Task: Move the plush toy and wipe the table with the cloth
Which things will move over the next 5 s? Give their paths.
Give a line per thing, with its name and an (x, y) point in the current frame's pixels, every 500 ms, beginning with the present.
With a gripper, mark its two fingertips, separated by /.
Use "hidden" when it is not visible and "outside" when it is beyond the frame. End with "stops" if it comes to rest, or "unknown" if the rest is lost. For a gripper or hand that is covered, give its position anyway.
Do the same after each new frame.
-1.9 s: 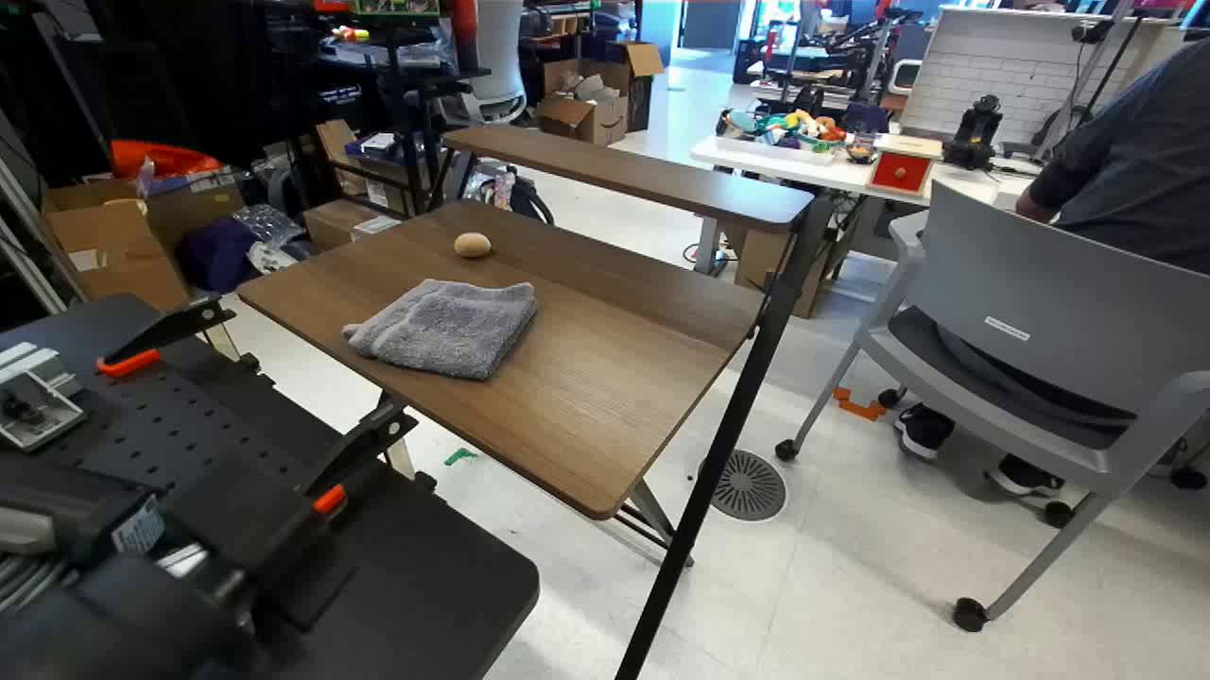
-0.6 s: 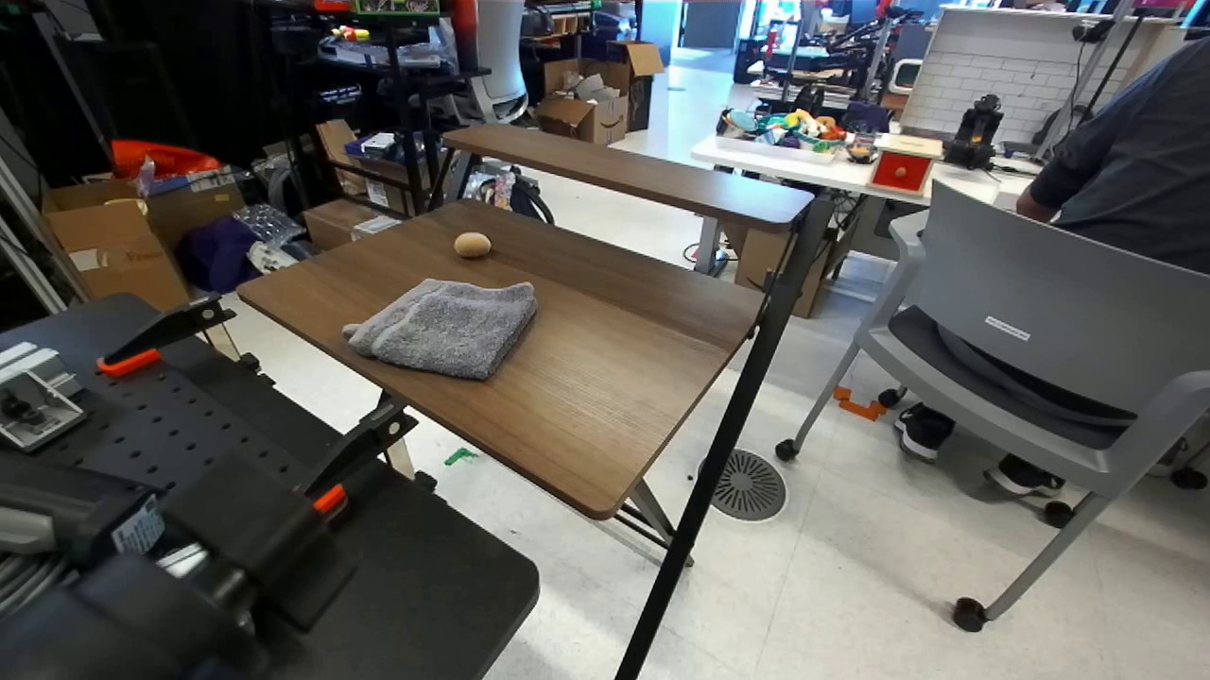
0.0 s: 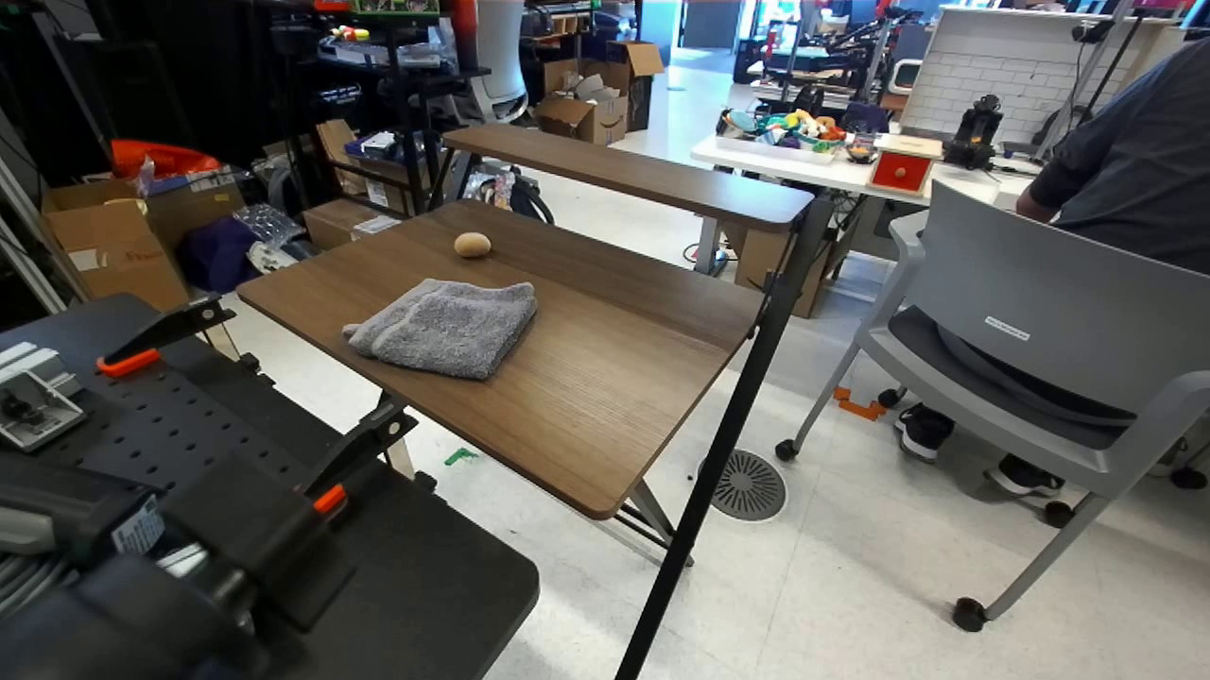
gripper: outside (523, 32)/outside (477, 177)/(480, 145) (466, 180)/(459, 152) (431, 186)/(403, 159) (430, 186)/(400, 160) (475, 179)/(428, 154) (480, 187)/(431, 160) (481, 183)/(434, 161) (490, 223)/(450, 211) (514, 245)/(478, 237)

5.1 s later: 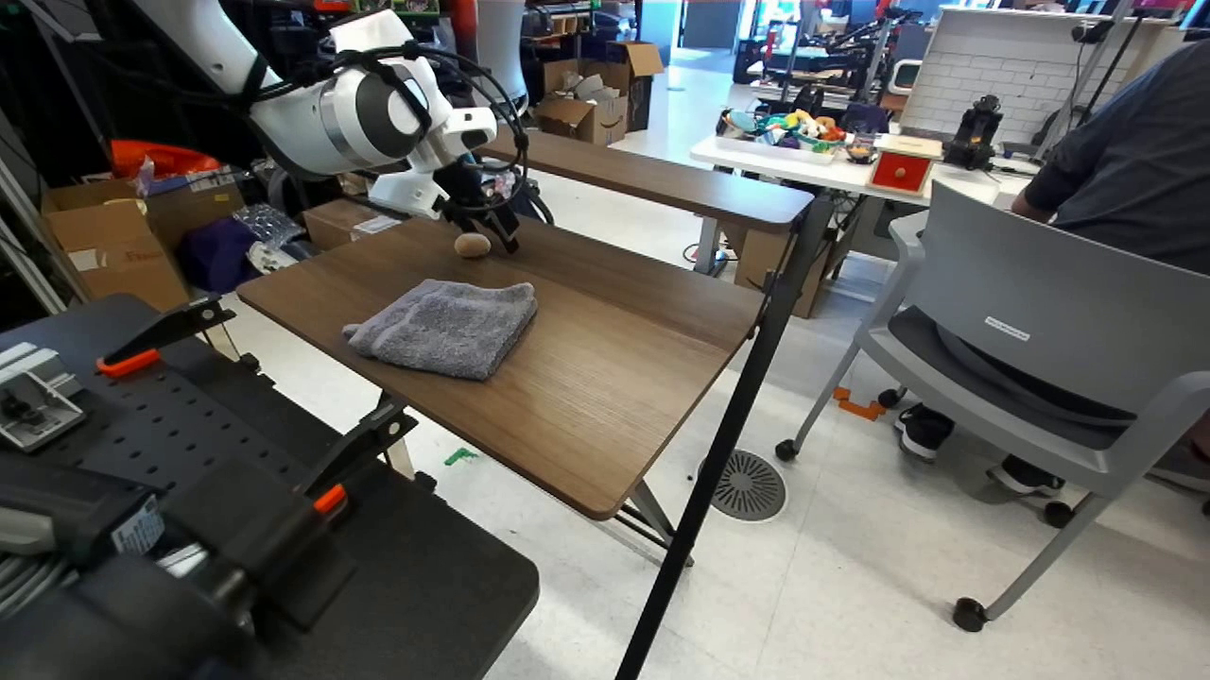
tan egg-shaped plush toy: (473, 246) (472, 246) (471, 246) (488, 246) (536, 248) (583, 250) (635, 274) (678, 301) (672, 294) (656, 285) (656, 285)
gripper: (514, 247)/(479, 239) (506, 244)/(472, 235) (494, 247)/(460, 236) (491, 263)/(470, 254) (490, 260)/(486, 258) (582, 253)/(578, 252) (650, 311)/(647, 310) (699, 323)/(697, 321) (688, 312)/(676, 299) (636, 270)/(613, 249) (575, 196)/(541, 183)

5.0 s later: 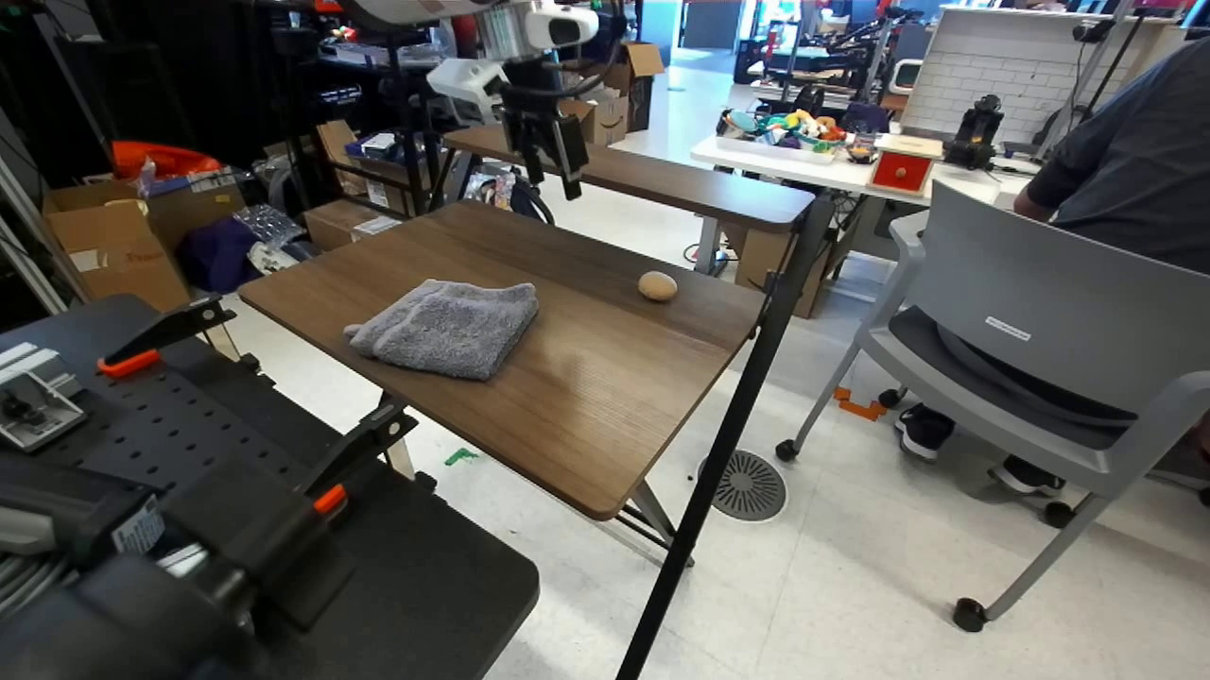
gray cloth: (446, 327) (446, 327) (446, 327) (446, 327) (446, 327) (446, 327) (446, 327) (444, 330) (448, 331) (459, 329) (498, 317)
gripper: (575, 196)/(541, 183) (514, 157)/(471, 150) (488, 192)/(446, 182) (456, 231)/(413, 222) (488, 273)/(455, 248) (478, 279)/(446, 253) (487, 298)/(455, 275) (485, 316)/(454, 293) (465, 338)/(436, 307) (487, 348)/(459, 318) (543, 352)/(522, 324)

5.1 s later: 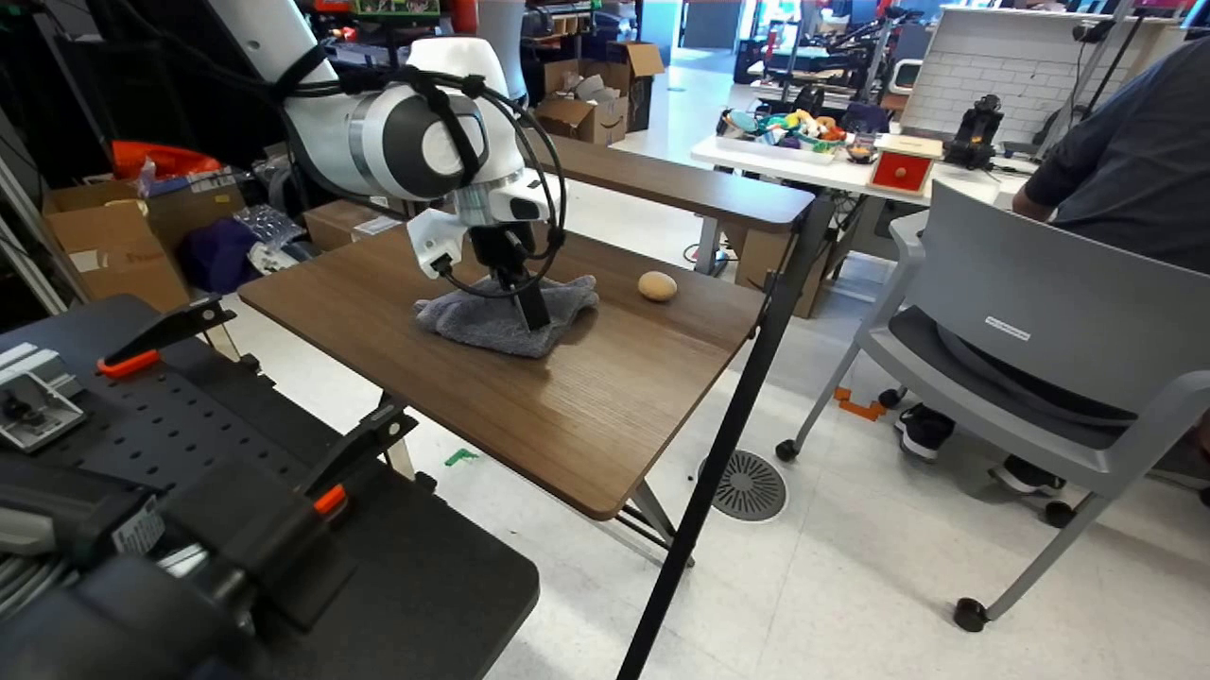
gray cloth: (509, 314) (521, 297) (533, 280) (502, 259) (442, 243) (419, 250) (412, 264) (412, 264) (412, 264) (411, 263) (424, 272)
gripper: (538, 341)/(518, 314) (482, 306)/(468, 278) (545, 307)/(539, 277) (536, 293)/(533, 263) (451, 264)/(443, 234) (435, 272)/(412, 246) (405, 288)/(358, 270) (416, 249)/(369, 230) (445, 258)/(409, 236) (433, 290)/(403, 267) (441, 294)/(411, 271)

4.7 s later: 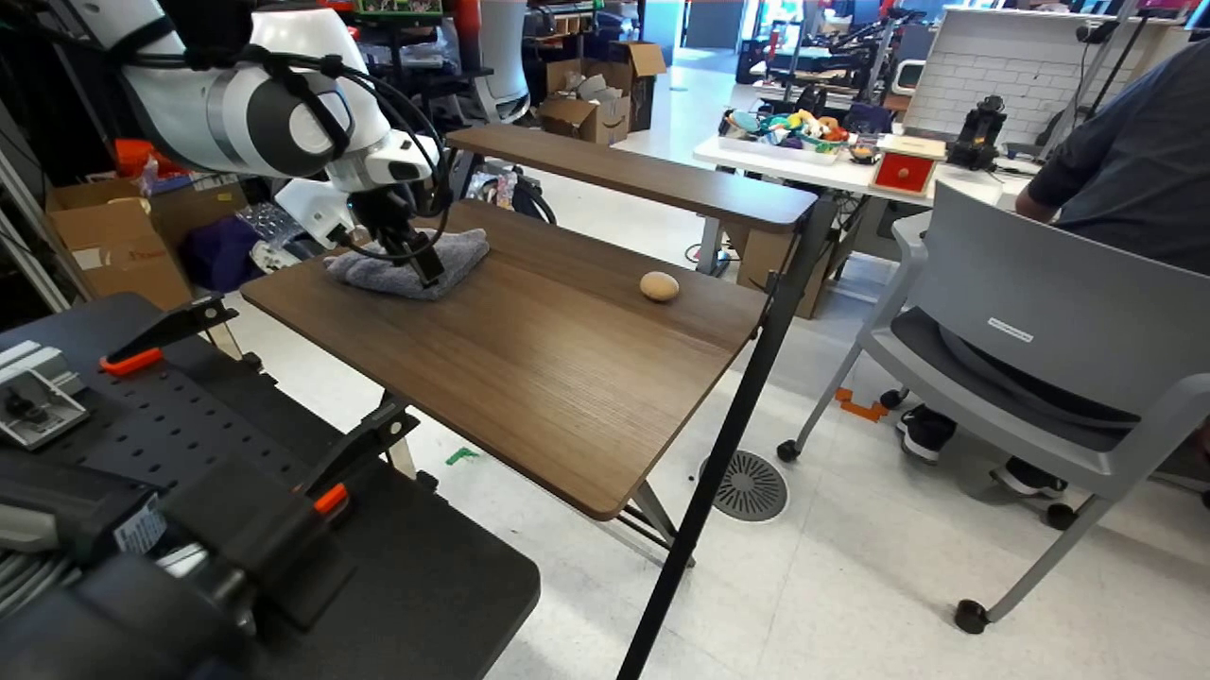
gray cloth: (410, 263) (434, 279) (497, 323) (498, 323) (512, 317) (512, 317) (544, 328) (624, 371) (596, 371) (523, 362) (487, 363)
gripper: (433, 289)/(404, 266) (459, 313)/(430, 291) (522, 361)/(494, 338) (524, 357)/(496, 334) (545, 308)/(515, 284) (529, 307)/(506, 278) (560, 361)/(543, 333) (647, 400)/(630, 371) (632, 397)/(610, 369) (504, 384)/(475, 357) (521, 394)/(492, 366)

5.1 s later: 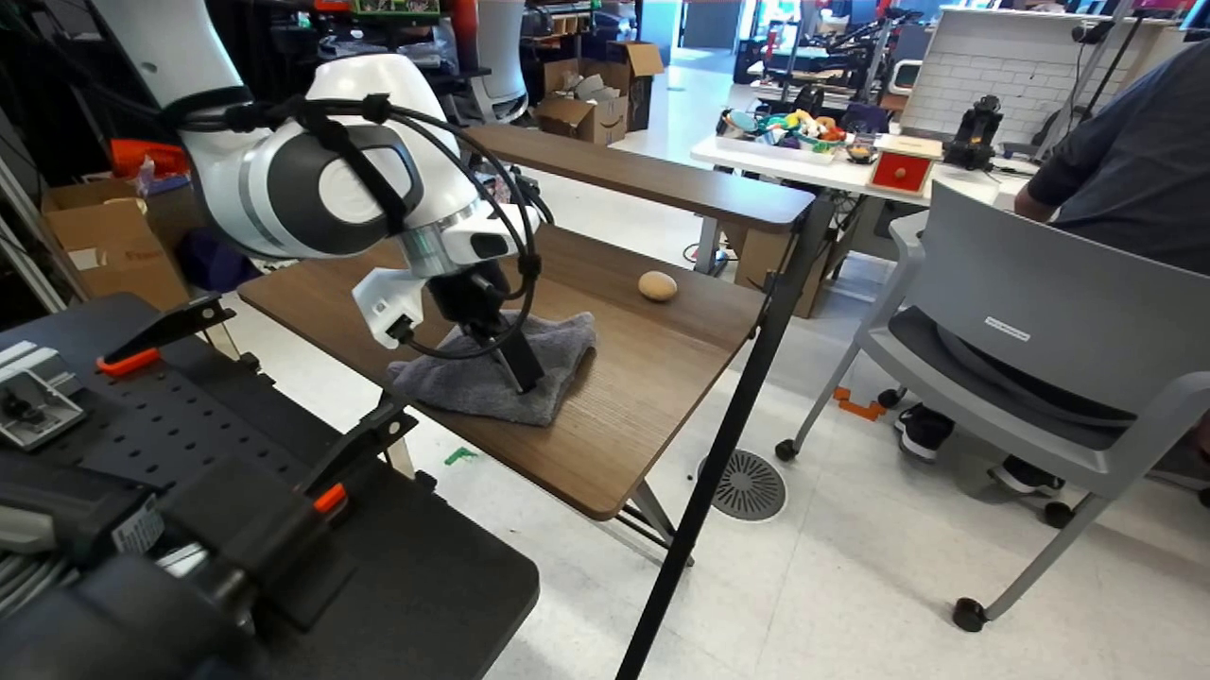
gray cloth: (497, 366) (516, 374) (516, 371) (477, 341) (442, 302) (482, 287) (526, 275) (547, 273) (507, 256) (461, 264) (416, 281)
gripper: (532, 398)/(503, 370) (564, 407)/(532, 380) (554, 401)/(523, 374) (508, 376)/(480, 346) (447, 331)/(424, 297) (458, 308)/(442, 274) (540, 310)/(535, 277) (561, 310)/(559, 279) (519, 287)/(513, 257) (490, 273)/(477, 243) (473, 292)/(447, 270)

